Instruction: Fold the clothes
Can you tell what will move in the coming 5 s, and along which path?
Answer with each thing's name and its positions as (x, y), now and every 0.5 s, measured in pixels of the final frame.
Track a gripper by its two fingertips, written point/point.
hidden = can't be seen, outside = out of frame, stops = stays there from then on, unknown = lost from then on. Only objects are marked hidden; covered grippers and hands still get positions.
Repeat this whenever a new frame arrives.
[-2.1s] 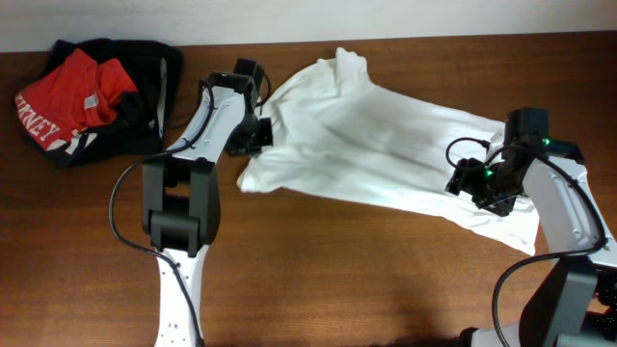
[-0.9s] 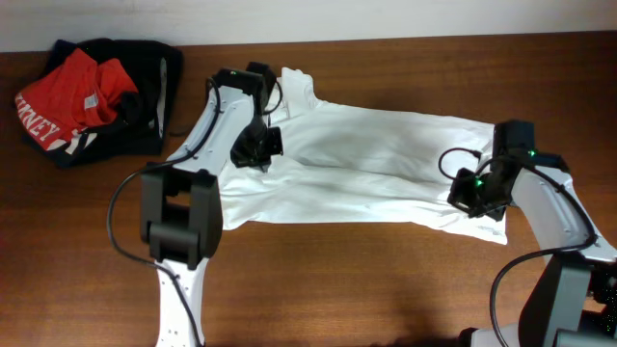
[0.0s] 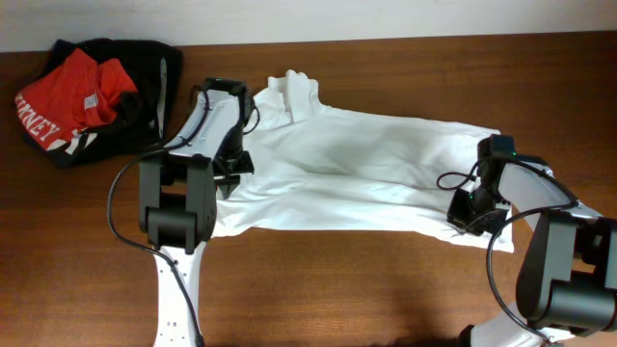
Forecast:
white t-shirt: (351, 172) (354, 173) (348, 177) (336, 182) stops
robot's left gripper: (228, 194)/(228, 194) (235, 167)/(235, 167) (277, 185)/(282, 185) (251, 207)/(251, 207) (232, 152)/(268, 147) (228, 55)/(269, 58) (208, 77)/(240, 79) (228, 92)/(257, 95) (235, 92)/(255, 95) (237, 85)/(237, 85) (226, 86)/(226, 86)
robot's right gripper: (462, 232)/(462, 232) (502, 210)/(502, 210) (460, 190)/(460, 190) (457, 190)/(458, 191) (455, 187)/(461, 189) (450, 182)/(459, 187) (448, 181)/(457, 186) (447, 182)/(457, 188) (447, 183)/(457, 188) (459, 118)/(488, 133) (454, 121)/(490, 136)

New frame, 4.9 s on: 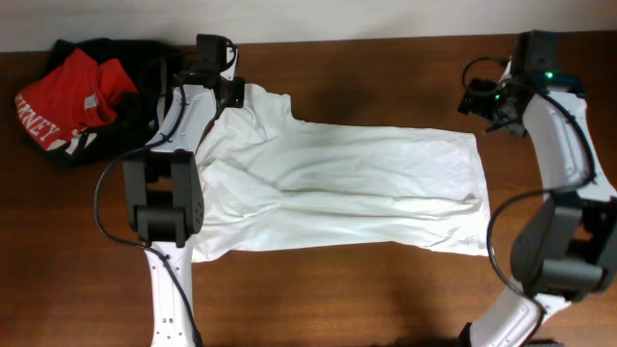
white t-shirt: (332, 183) (332, 183) (332, 183) (332, 183) (334, 192) (335, 200) (337, 211) (337, 210) (336, 211) (335, 211) (307, 208)
robot's left gripper: (227, 86)/(227, 86) (226, 88)/(226, 88) (226, 89)/(226, 89) (226, 94)/(226, 94) (210, 105)/(210, 105) (203, 144)/(203, 144) (177, 184)/(177, 184) (185, 215)/(186, 215) (199, 208)/(199, 208) (245, 185)/(245, 185) (233, 195)/(233, 195)
robot's right gripper: (463, 105)/(501, 121) (456, 123)/(484, 135) (455, 128)/(479, 140) (464, 141)/(466, 141) (478, 144)/(478, 144) (480, 169)/(480, 169) (488, 182)/(489, 182) (484, 180)/(498, 185) (473, 179)/(474, 179) (418, 175)/(418, 175) (412, 205)/(413, 205)

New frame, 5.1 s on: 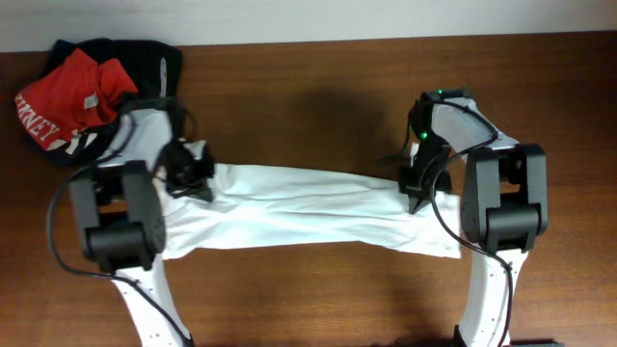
white t-shirt: (301, 207) (283, 211) (276, 213) (276, 213) (276, 213) (276, 213) (276, 213) (285, 214) (308, 214) (301, 216) (298, 217)
robot's left gripper: (214, 194)/(214, 194) (169, 200)/(169, 200) (125, 172)/(168, 153) (137, 135)/(186, 123) stops
robot's right gripper: (411, 211)/(413, 212) (428, 186)/(436, 187) (454, 149)/(502, 166) (480, 170)/(537, 189) (450, 189)/(496, 207) (412, 201)/(449, 213) (405, 212)/(437, 222) (436, 228)/(437, 228) (430, 185)/(431, 185) (345, 192)/(346, 192) (332, 190)/(377, 193)

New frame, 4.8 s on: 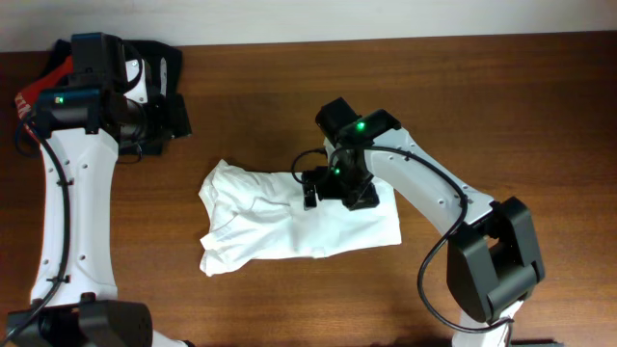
white t-shirt: (298, 217) (298, 217) (298, 217) (298, 217) (296, 220) (276, 204) (292, 206) (297, 207) (300, 211) (305, 215) (306, 217)
robot's left gripper: (137, 132)/(186, 120) (131, 137)/(181, 125) (172, 182)/(206, 166) (207, 212)/(238, 201) (228, 214)/(228, 214) (224, 164)/(224, 164) (296, 200)/(329, 207) (274, 189)/(315, 201) (295, 221)/(318, 230) (298, 240)/(298, 240) (311, 255)/(311, 255)
robot's right gripper: (308, 208)/(351, 208) (357, 183)/(402, 184) (421, 168)/(467, 179) (432, 167)/(477, 181) stops

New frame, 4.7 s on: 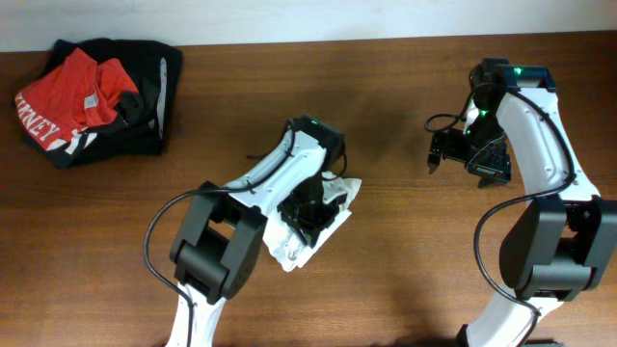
white t-shirt: (307, 217) (306, 217) (306, 218) (306, 218) (306, 216) (310, 210) (207, 123) (113, 67) (84, 83) (82, 88) (84, 90)
robot's left gripper: (308, 242)/(312, 243) (292, 201)/(292, 201) (319, 236)/(319, 236) (285, 161)/(321, 174) (254, 186)/(283, 190) (282, 201)/(283, 201) (173, 110)/(174, 110) (66, 61)/(67, 61) (13, 102)/(49, 79) (30, 86)/(45, 77) outside/(27, 5)

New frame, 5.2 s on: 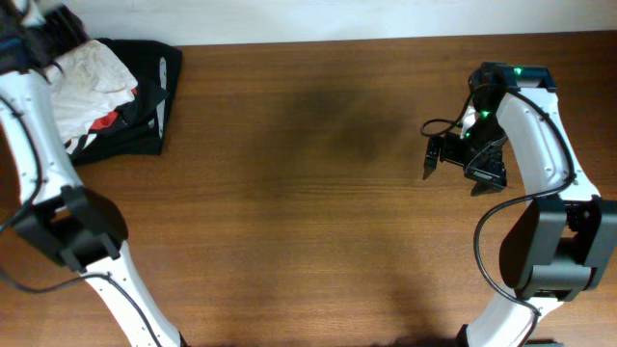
robot's left gripper: (47, 33)/(77, 18) (66, 64)/(105, 43) (43, 118)/(97, 89) (78, 104)/(138, 86) stops
robot's right gripper: (426, 177)/(471, 193) (425, 179)/(471, 195) (414, 191)/(471, 197) (454, 214)/(522, 220) (457, 205)/(525, 211) (558, 249)/outside (511, 236)/(560, 257) (498, 198)/(550, 211) (477, 192)/(528, 197) (458, 195)/(508, 200) (441, 207)/(492, 209)

